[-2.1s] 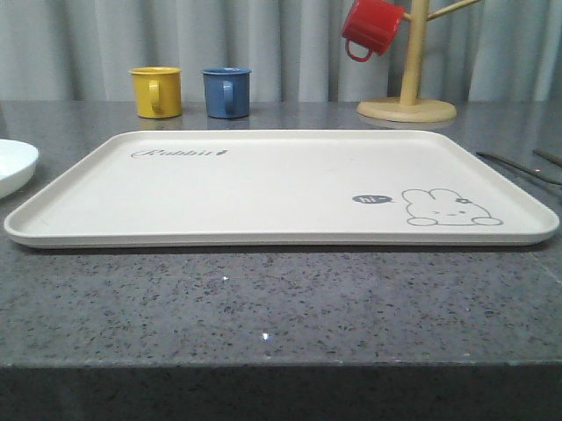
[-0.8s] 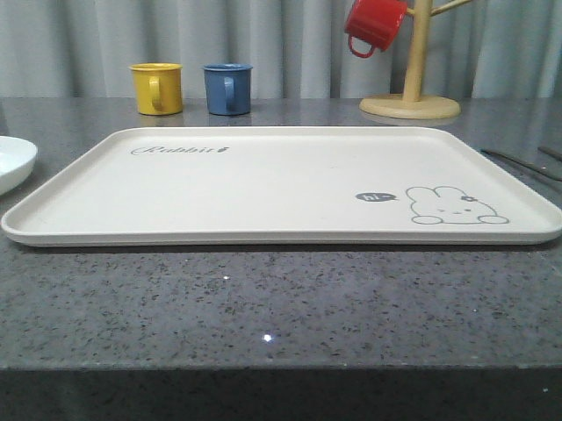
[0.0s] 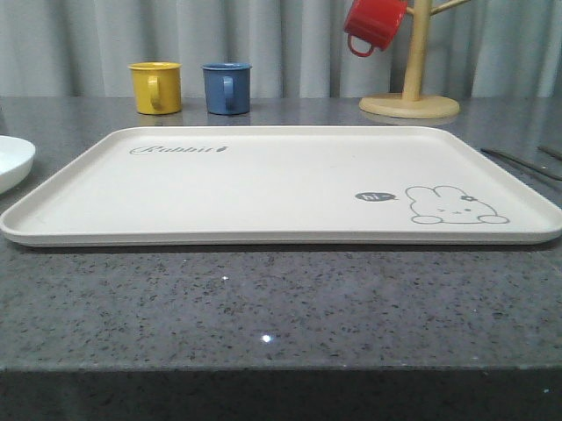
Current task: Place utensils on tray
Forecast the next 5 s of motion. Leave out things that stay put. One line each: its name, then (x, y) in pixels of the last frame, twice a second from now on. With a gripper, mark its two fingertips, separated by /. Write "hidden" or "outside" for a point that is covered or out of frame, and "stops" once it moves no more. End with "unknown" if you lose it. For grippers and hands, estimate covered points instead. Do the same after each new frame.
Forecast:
white round plate: (12, 163) (12, 163) (12, 163) (12, 163) (12, 163) (16, 162) (28, 114) (111, 103) (165, 146) (169, 163) (170, 167)
left gripper: outside outside outside outside outside outside outside (83, 99)/(67, 111) (92, 119)/(76, 131) outside outside

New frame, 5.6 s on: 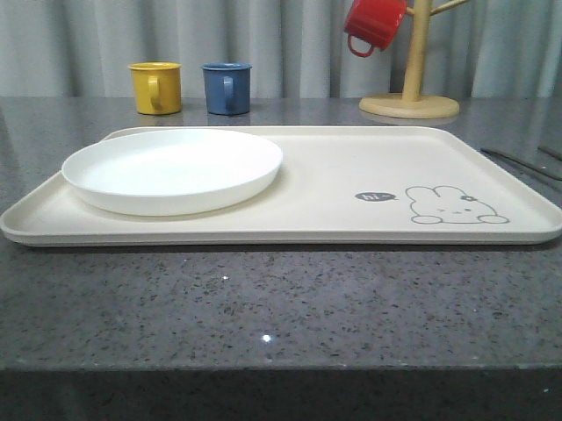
metal fork: (529, 167) (529, 167) (529, 167) (529, 167) (529, 167) (529, 167) (527, 161) (477, 167) (418, 174) (358, 182) (353, 187)
right gripper: outside outside outside outside (540, 154)/(560, 158) (538, 186)/(560, 190) (552, 178)/(560, 181) (494, 178)/(503, 180) (421, 178)/(432, 180) (348, 179)/(361, 181) (343, 160)/(370, 161)

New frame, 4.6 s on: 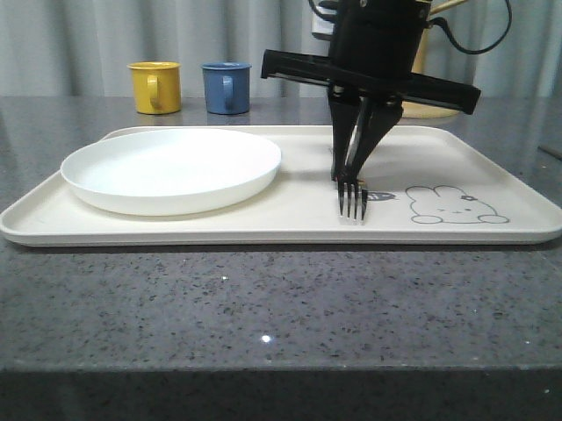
pair of metal chopsticks: (552, 153) (552, 153) (552, 153) (552, 153) (552, 153) (552, 153) (552, 153) (550, 148) (477, 141) (439, 144) (423, 157)
right gripper: (336, 179)/(350, 181) (352, 148)/(380, 149) (386, 102)/(415, 103) outside outside outside outside outside (461, 132)/(481, 138) (422, 134)/(441, 143) (453, 129)/(470, 138)

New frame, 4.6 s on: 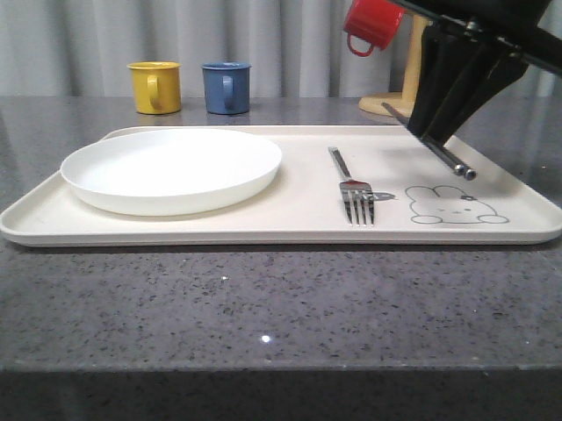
pair of metal chopsticks: (433, 145) (421, 159) (410, 174) (399, 189) stops
metal spoon: hidden hidden hidden hidden hidden hidden hidden hidden (523, 150) (491, 170) (471, 188)
right gripper: (415, 134)/(435, 144) (460, 129)/(477, 137) (504, 123)/(520, 129) (548, 118)/(560, 122) outside outside outside outside (503, 152)/(519, 156) (468, 163)/(482, 167) (441, 163)/(463, 167)

